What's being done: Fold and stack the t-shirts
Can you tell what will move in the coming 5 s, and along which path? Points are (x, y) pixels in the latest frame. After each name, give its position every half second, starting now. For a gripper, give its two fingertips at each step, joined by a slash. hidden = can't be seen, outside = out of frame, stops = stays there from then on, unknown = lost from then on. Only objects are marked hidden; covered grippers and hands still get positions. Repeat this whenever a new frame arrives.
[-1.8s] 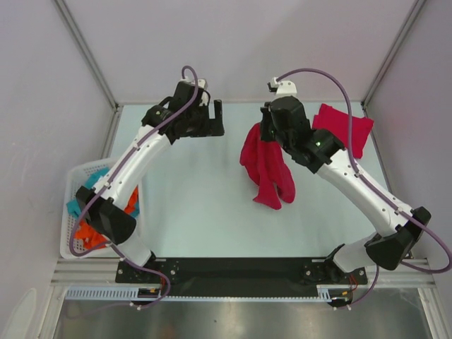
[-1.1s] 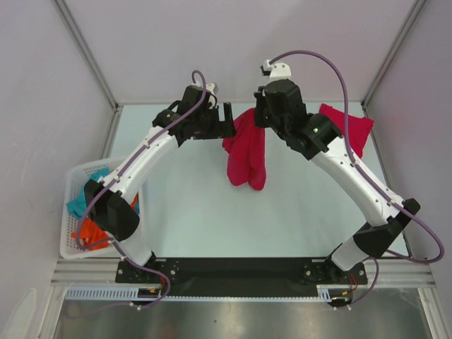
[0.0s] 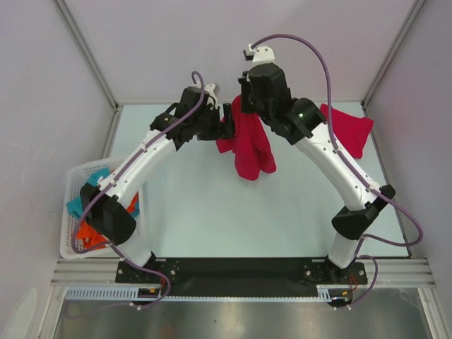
unfolded red t-shirt: (247, 137) (245, 131) (246, 132) (244, 135) (231, 140) (220, 148) (211, 150) (204, 145) (199, 142) (196, 143) (193, 144)
robot's left gripper: (219, 136)/(238, 135) (222, 139)/(241, 139) (235, 139)/(235, 139) (231, 140)/(231, 140) (214, 132)/(214, 132) (205, 122)/(205, 122) (198, 103)/(198, 103) (194, 91)/(194, 91) (182, 93)/(182, 93) (185, 102)/(185, 102) (184, 101)/(184, 101)
robot's right gripper: (243, 95)/(243, 95) (241, 89)/(241, 89) (240, 90)/(240, 90) (240, 91)/(240, 91) (238, 100)/(238, 100) (235, 129)/(242, 128) (231, 132)/(244, 130) (225, 151)/(237, 149) (217, 171)/(227, 168) (201, 178)/(212, 175) (196, 178)/(206, 174)

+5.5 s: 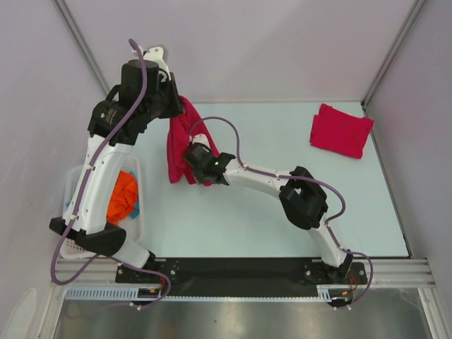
unfolded red t-shirt: (190, 145) (191, 146) (192, 147) (193, 150) (194, 160) (194, 169) (224, 152) (232, 136) (222, 119) (217, 126) (204, 134)
robot's left gripper: (182, 103)/(182, 103) (182, 104)/(182, 104) (185, 107)/(185, 107) (180, 104)/(180, 104) (159, 104)/(159, 104) (117, 128)/(117, 128) (167, 109)/(167, 109) (192, 94)/(192, 94) (174, 72)/(174, 72) (151, 77)/(151, 77) (126, 85)/(126, 85)
robot's right gripper: (200, 176)/(209, 173) (206, 174)/(206, 174) (211, 169)/(211, 169) (225, 139)/(225, 139) (248, 125)/(248, 125) (272, 129)/(272, 129) (294, 80)/(294, 80) (294, 95)/(294, 95) (288, 69)/(288, 69) (289, 73)/(289, 73) (277, 82)/(277, 82)

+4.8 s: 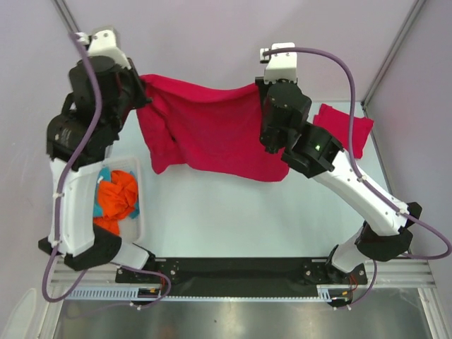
unfolded red t-shirt: (215, 129) (190, 139) (185, 150) (202, 153) (212, 140) (201, 145) (184, 161) (182, 160) (215, 146) (224, 141) (226, 142)
robot's left gripper: (143, 82)/(143, 82) (113, 100)/(113, 100) (88, 109)/(88, 109) (151, 105)/(151, 105) (166, 100)/(166, 100) (148, 100)/(148, 100) (121, 116)/(121, 116) (124, 119)/(124, 119) (148, 111)/(148, 111) stops
robot's right gripper: (281, 79)/(281, 79) (267, 99)/(267, 99) (257, 105)/(257, 105) (269, 91)/(269, 91) (273, 96)/(273, 96) (271, 101)/(271, 101) (241, 108)/(241, 108) (232, 106)/(232, 106) (298, 90)/(298, 90) (318, 89)/(318, 89) (325, 85)/(325, 85)

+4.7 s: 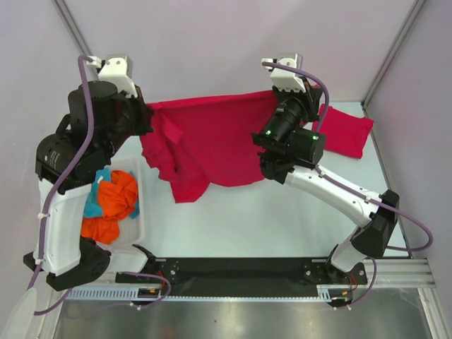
unfolded red t-shirt: (222, 139) (229, 144) (243, 149) (242, 143) (239, 152) (239, 160) stops
robot's left gripper: (150, 110)/(150, 110) (149, 109)/(149, 109) (181, 116)/(181, 116) (191, 98)/(191, 98) (169, 104)/(194, 101) (168, 109)/(193, 106) (181, 145)/(205, 144) (177, 148)/(201, 146) (176, 142)/(200, 140) stops
robot's right gripper: (321, 88)/(321, 88) (327, 84)/(327, 84) (340, 94)/(340, 94) (324, 101)/(324, 101) (321, 105)/(331, 102) (310, 104)/(322, 101) (270, 125)/(279, 121) (256, 116)/(266, 114) (322, 116)/(323, 115) (353, 80)/(353, 80) (322, 76)/(322, 76)

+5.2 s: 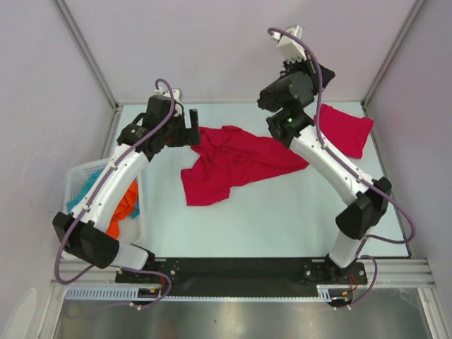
robot's left gripper: (175, 139)/(200, 138) (176, 138)/(201, 137) (181, 136)/(205, 135) (183, 138)/(206, 138) (183, 139)/(206, 139) (183, 139)/(205, 140) (183, 139)/(205, 140) (184, 140)/(206, 141) stops
robot's right gripper: (334, 73)/(334, 73) (325, 65)/(325, 65) (304, 71)/(304, 71) (301, 85)/(301, 85) (272, 134)/(272, 134) (317, 171)/(317, 171) (321, 277)/(320, 275) outside/(336, 293) outside outside/(352, 328) outside/(348, 330)

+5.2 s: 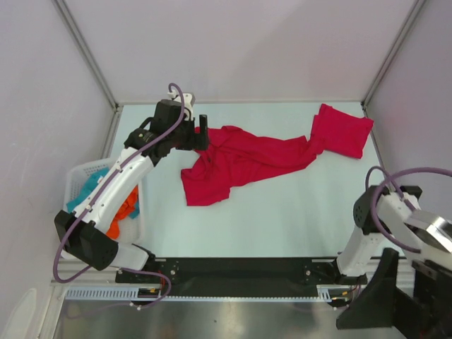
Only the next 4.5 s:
robot's left gripper: (186, 140)/(209, 142) (188, 139)/(211, 140) (189, 138)/(211, 140) (190, 138)/(213, 140) (192, 138)/(215, 140) (195, 133)/(218, 135) (203, 132)/(226, 136) (204, 134)/(227, 137) (208, 133)/(232, 137) (208, 133)/(232, 138)
robot's right gripper: outside/(338, 324) (413, 338)/(356, 297) outside/(368, 261) outside outside outside outside outside outside outside

